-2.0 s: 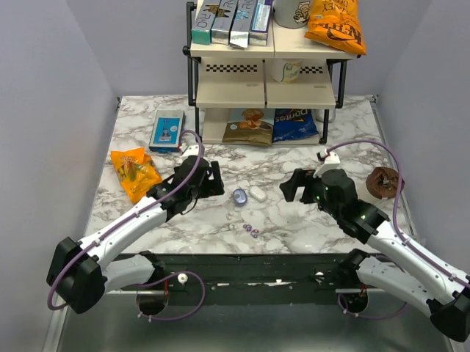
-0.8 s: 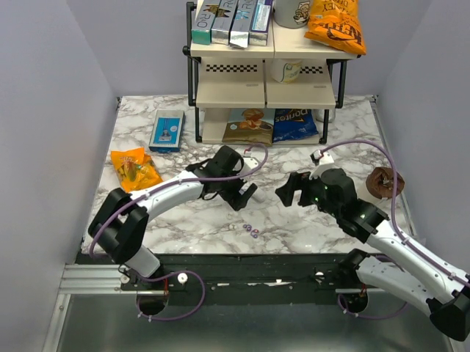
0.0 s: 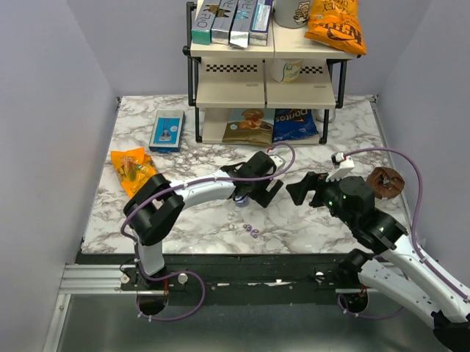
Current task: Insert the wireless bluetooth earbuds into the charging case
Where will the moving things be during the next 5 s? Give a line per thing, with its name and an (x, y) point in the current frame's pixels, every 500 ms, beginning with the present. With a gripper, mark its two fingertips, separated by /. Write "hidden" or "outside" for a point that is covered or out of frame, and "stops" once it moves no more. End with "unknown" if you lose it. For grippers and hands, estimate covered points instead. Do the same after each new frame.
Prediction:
white charging case: hidden hidden hidden hidden hidden (254, 183) (248, 188) (248, 200) (252, 208) stops
robot's left gripper: (251, 187)/(269, 200) (250, 187)/(268, 199) (250, 191)/(266, 201) (252, 191)/(266, 200) (252, 185)/(266, 194) (246, 173)/(261, 182) (245, 185)/(258, 197) (246, 193)/(256, 210) (252, 200)/(261, 218) stops
robot's right gripper: (288, 185)/(309, 183) (289, 186)/(310, 184) (291, 186)/(312, 184) (292, 186)/(313, 184) (292, 186)/(313, 184) (292, 179)/(313, 177) (282, 182)/(303, 178) (264, 198)/(281, 188) (253, 206)/(269, 195) stops

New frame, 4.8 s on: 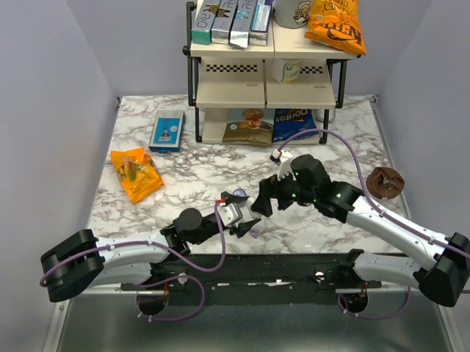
white charging case: (253, 208) (251, 208) (250, 207) (249, 207) (248, 208) (249, 207) (253, 203) (260, 198) (269, 191) (271, 191) (266, 197)
robot's left gripper: (252, 199)/(261, 218) (250, 199)/(260, 218) (248, 198)/(258, 216) (248, 198)/(258, 216) (247, 199)/(257, 217) (244, 198)/(255, 216) (247, 195)/(259, 213) (243, 195)/(259, 214) (234, 171)/(250, 187) (257, 189)/(260, 205) (261, 187)/(262, 203)
robot's right gripper: (252, 207)/(269, 196) (254, 204)/(272, 194) (257, 204)/(274, 194) (250, 206)/(264, 197) (253, 203)/(260, 199) (255, 202)/(255, 202) (259, 200)/(259, 200) (264, 196)/(264, 196) (283, 179)/(283, 179) (277, 185)/(277, 185) (271, 191)/(271, 191)

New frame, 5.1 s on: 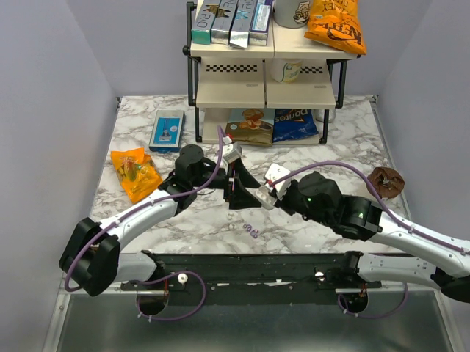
white charging case: (265, 197) (264, 197) (263, 197) (263, 197) (262, 197) (261, 197) (259, 202) (257, 207) (242, 204) (224, 197) (208, 191)
robot's left gripper: (261, 187)/(262, 203) (263, 193)/(264, 207) (264, 196)/(264, 206) (263, 193)/(264, 208) (264, 193)/(265, 205) (265, 199)/(265, 205) (264, 204)/(264, 209) (262, 208)/(262, 214) (250, 206)/(252, 212) (220, 192)/(224, 196) (210, 190)/(215, 193)
robot's right gripper: (270, 191)/(270, 191) (267, 190)/(267, 190) (267, 190)/(267, 190) (267, 190)/(267, 190) (266, 191)/(266, 191) (266, 191)/(266, 191) (262, 197)/(271, 184) (263, 197)/(272, 184) (264, 194)/(275, 182) (251, 222)/(257, 217) (230, 218)/(237, 213)

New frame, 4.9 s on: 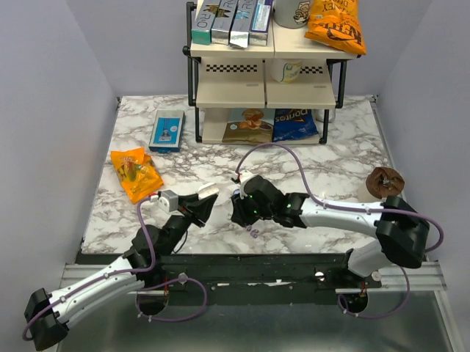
white charging case: (208, 191) (209, 191) (211, 191) (212, 191) (214, 192) (215, 192) (217, 192) (218, 192) stops
robot's left gripper: (212, 191)/(217, 194) (207, 190)/(212, 192) (208, 190)/(212, 193) (208, 190)/(213, 193) (208, 190)/(213, 192) (211, 190)/(216, 192) (223, 194)/(227, 196) stops
robot's right gripper: (232, 218)/(238, 214) (227, 215)/(234, 211) (230, 213)/(237, 209) (229, 214)/(235, 211) (234, 212)/(235, 212) (265, 194)/(265, 194) (277, 201)/(277, 201) (277, 206)/(281, 208) (276, 203)/(285, 205) (275, 203)/(283, 203) (275, 206)/(280, 206)

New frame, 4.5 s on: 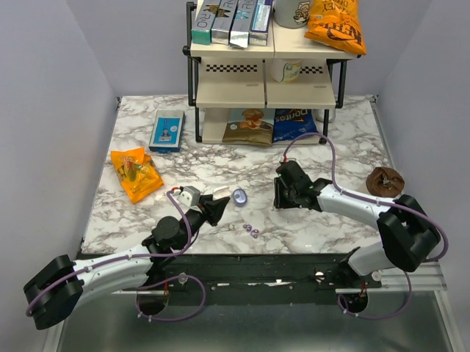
white charging case: (221, 193) (222, 193) (222, 193) (223, 193) (223, 193) (224, 193) (224, 193) (224, 193) (224, 193) (224, 193) (233, 198)
white earbud: (274, 209) (274, 209) (274, 209) (274, 209) (274, 209) (274, 209) (274, 209) (274, 209) (274, 209) (274, 209) (277, 190)
robot's left gripper: (225, 193)/(229, 196) (225, 193)/(229, 196) (225, 193)/(229, 196) (226, 194)/(231, 197) (235, 192)/(239, 195) (230, 195)/(234, 198) (228, 193)/(232, 196) (228, 193)/(232, 196) (228, 193)/(232, 196) (228, 193)/(232, 196) (233, 199)/(237, 202)
robot's right gripper: (275, 203)/(283, 203) (275, 206)/(279, 206) (275, 205)/(275, 205) (278, 202)/(278, 202) (274, 185)/(277, 185) (266, 203)/(271, 202) (261, 207)/(266, 206) (262, 207)/(268, 206) (268, 206)/(272, 205) (276, 207)/(276, 207) (278, 189)/(278, 189)

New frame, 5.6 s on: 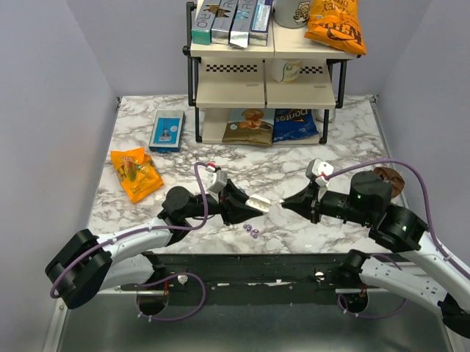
white charging case: (258, 203) (264, 213) (261, 218) (259, 217) (258, 218) (258, 217) (258, 214) (258, 211) (254, 207) (242, 202) (231, 201)
white earbud: (281, 201) (278, 215) (270, 217) (262, 218) (259, 218) (257, 216) hidden hidden hidden hidden hidden
robot's left gripper: (263, 206)/(263, 211) (268, 216)/(266, 221) (266, 221)/(264, 227) (265, 221)/(264, 227) (265, 222)/(264, 228) (266, 222)/(265, 228) (267, 219)/(266, 225) (267, 216)/(266, 222) (267, 213)/(267, 219) (250, 207)/(251, 213) (233, 202)/(236, 207)
robot's right gripper: (282, 202)/(282, 202) (279, 216)/(279, 216) (271, 218)/(271, 218) (263, 220)/(263, 220) (260, 218)/(260, 218) (259, 214)/(259, 214) (259, 212)/(259, 212) (259, 212)/(260, 207) (263, 210)/(267, 198) (271, 196)/(279, 190) (249, 223)/(255, 217)

